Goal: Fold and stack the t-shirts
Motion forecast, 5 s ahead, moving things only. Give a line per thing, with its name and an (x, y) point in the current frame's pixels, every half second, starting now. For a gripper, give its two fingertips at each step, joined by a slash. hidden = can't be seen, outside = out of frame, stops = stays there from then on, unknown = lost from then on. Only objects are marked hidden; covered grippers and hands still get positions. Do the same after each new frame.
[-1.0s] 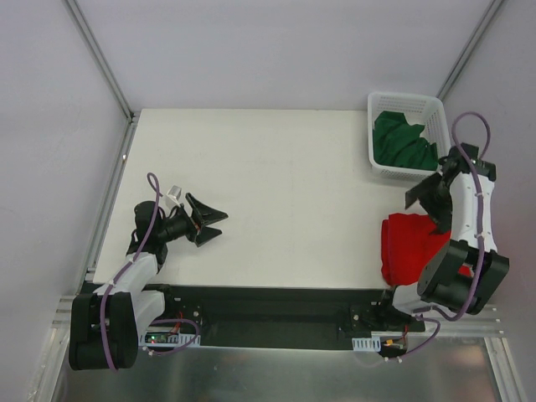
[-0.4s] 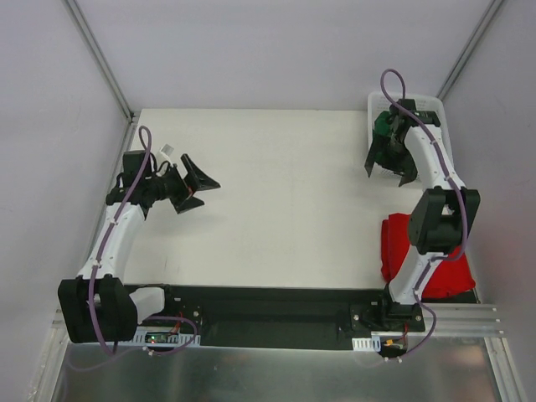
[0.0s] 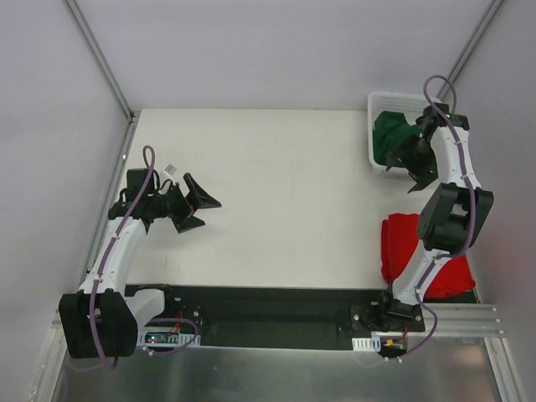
white plastic basket: (409, 137) (409, 137) (408, 136) (389, 134) (341, 147) (279, 174) (250, 194) (255, 202) (255, 203) (251, 193) (284, 171)
green t-shirt: (402, 144) (402, 144) (401, 143) (386, 142) (340, 154) (279, 180) (249, 200) (252, 208) (253, 209) (249, 198) (283, 176)
robot's left gripper: (204, 221)/(220, 203) (203, 220)/(219, 203) (202, 221)/(218, 203) (201, 221)/(217, 203) (202, 218)/(218, 200) (204, 216)/(219, 199) (205, 214)/(220, 197) (206, 213)/(220, 196) (204, 206)/(220, 190) (204, 208)/(219, 193) (204, 211)/(219, 195)
robot's right gripper: (389, 170)/(409, 191) (402, 148)/(399, 174) (394, 155)/(392, 179) (391, 169)/(391, 173) (331, 198)/(335, 200) (329, 196)/(334, 197) (302, 208)/(329, 206) (301, 178)/(330, 177) (303, 194)/(331, 190) (304, 201)/(307, 200) (334, 182)/(338, 184)

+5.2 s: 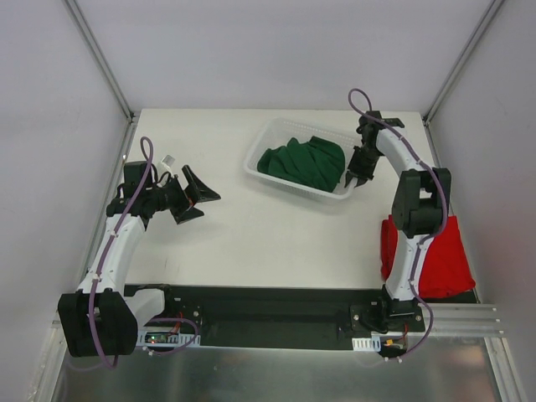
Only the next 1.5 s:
white plastic basket: (303, 160) (345, 150) (351, 145) (350, 145)
green t-shirt: (303, 164) (344, 155) (349, 152) (348, 152)
robot's right gripper: (348, 187)/(351, 188) (386, 182)/(390, 185) (377, 170)/(396, 184) (374, 150)/(397, 166)

